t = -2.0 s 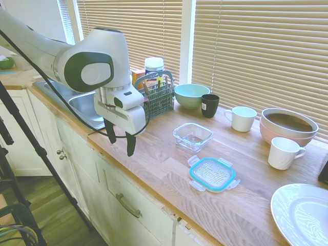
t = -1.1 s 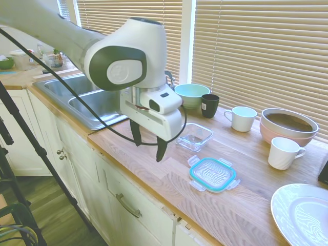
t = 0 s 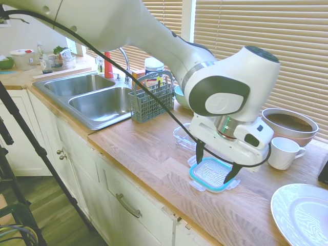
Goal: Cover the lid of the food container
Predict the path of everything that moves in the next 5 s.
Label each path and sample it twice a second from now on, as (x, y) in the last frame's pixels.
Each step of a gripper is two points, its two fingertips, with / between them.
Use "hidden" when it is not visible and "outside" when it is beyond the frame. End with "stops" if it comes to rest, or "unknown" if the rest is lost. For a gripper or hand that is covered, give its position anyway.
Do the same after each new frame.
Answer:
clear lid with teal rim: (213, 174) (213, 174) (213, 174) (213, 174) (213, 174) (213, 174) (211, 173) (208, 172) (206, 171) (203, 164) (202, 150)
gripper: (217, 174)/(195, 158) (236, 184)/(213, 166) (235, 186)/(214, 168) (233, 181)/(214, 163) (234, 181)/(215, 162) (234, 181)/(215, 162) (233, 181)/(219, 167) (226, 179)/(219, 171) (222, 175)/(222, 174) (221, 161)/(221, 161) (211, 136)/(211, 136)

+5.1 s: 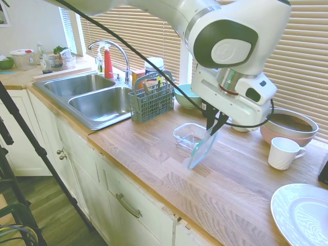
clear lid with teal rim: (202, 148) (201, 141) (204, 134) (208, 128) (210, 122) (203, 124) (197, 126) (194, 129) (193, 131) (193, 132) (195, 132)
gripper: (210, 132)/(210, 132) (204, 120)/(204, 120) (210, 106)/(210, 106) (217, 103)/(217, 103) (212, 98)/(212, 98) (198, 97)/(198, 97) (188, 104)/(188, 104) (180, 110)/(180, 110) (176, 117)/(176, 117) (177, 118)/(177, 118) (180, 119)/(180, 119)

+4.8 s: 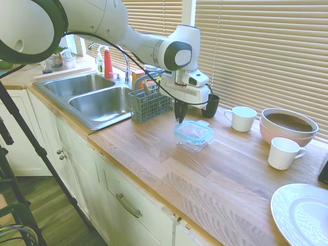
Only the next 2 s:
clear lid with teal rim: (194, 132) (197, 133) (199, 134) stops
glass food container: (194, 137) (197, 139) (199, 140) stops
gripper: (178, 118)/(178, 118) (181, 119)/(181, 119) (184, 119)/(184, 119) (188, 120)/(183, 117) (187, 116)/(177, 111)

